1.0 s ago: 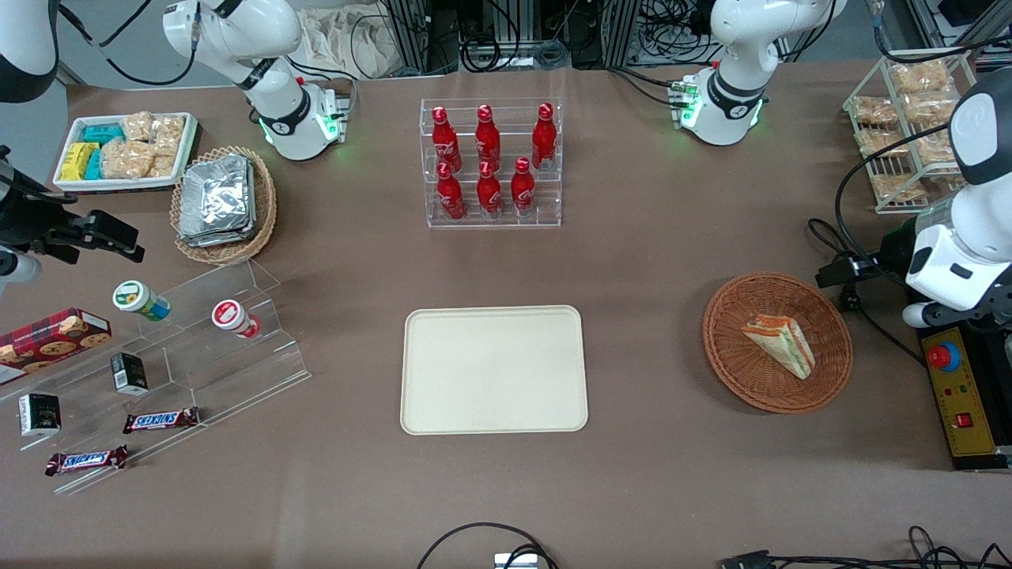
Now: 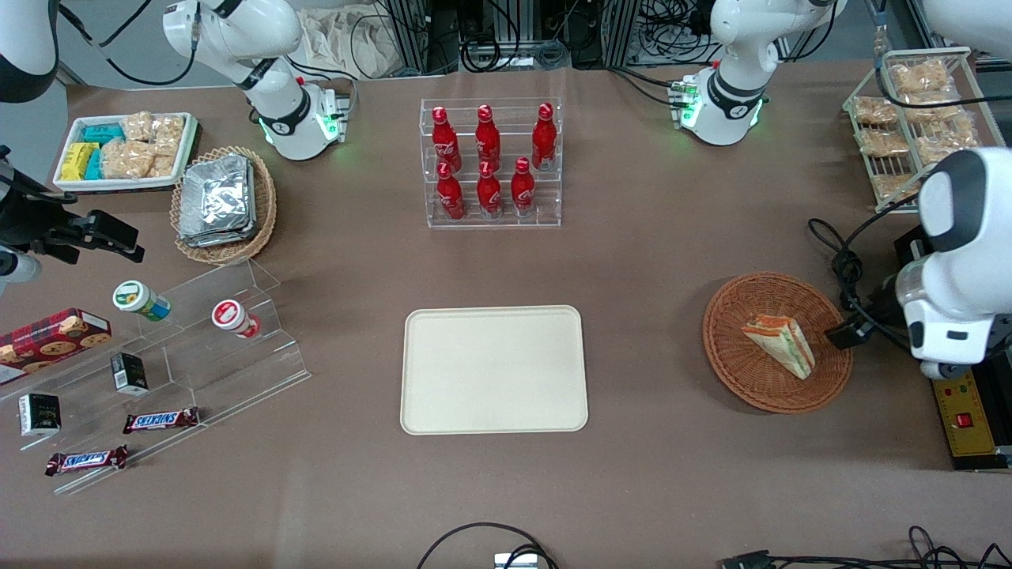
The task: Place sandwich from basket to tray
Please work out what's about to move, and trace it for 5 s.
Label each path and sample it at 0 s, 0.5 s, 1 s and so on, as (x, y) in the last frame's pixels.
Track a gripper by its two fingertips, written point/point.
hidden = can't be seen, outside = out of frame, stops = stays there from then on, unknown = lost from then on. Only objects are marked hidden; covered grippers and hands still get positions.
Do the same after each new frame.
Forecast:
triangular sandwich: (781, 343) (781, 343) (781, 343) (781, 343) (781, 343) (781, 342) (782, 340) (785, 340) (731, 341) (657, 345) (576, 358)
gripper: (832, 335)/(870, 301) (806, 352)/(830, 314) (799, 352)/(822, 314) (787, 351)/(810, 314) (780, 344)/(802, 309) (771, 342)/(793, 309) (776, 333)/(783, 322) (780, 330)/(786, 322) (769, 344)/(775, 339) (648, 325)/(655, 322) (566, 345)/(573, 342)

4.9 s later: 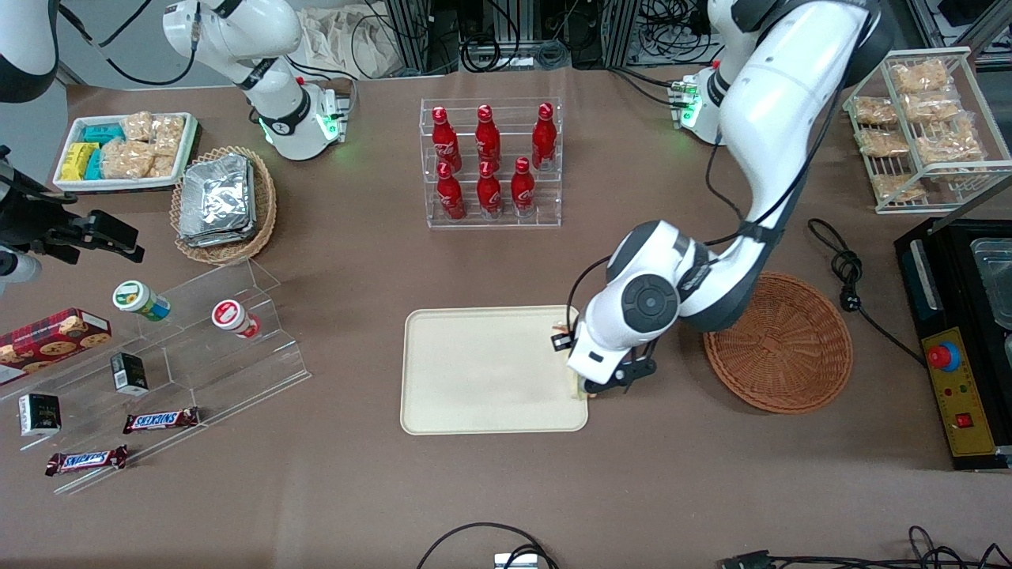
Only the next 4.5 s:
gripper: (573, 341)/(580, 339) (554, 347)/(565, 345) (543, 354)/(583, 346) (591, 329)/(636, 321) (671, 270)/(721, 263) (780, 256)/(835, 246) (817, 258)/(875, 245) (817, 262)/(875, 250) (809, 262)/(869, 252) (820, 266)/(880, 256)

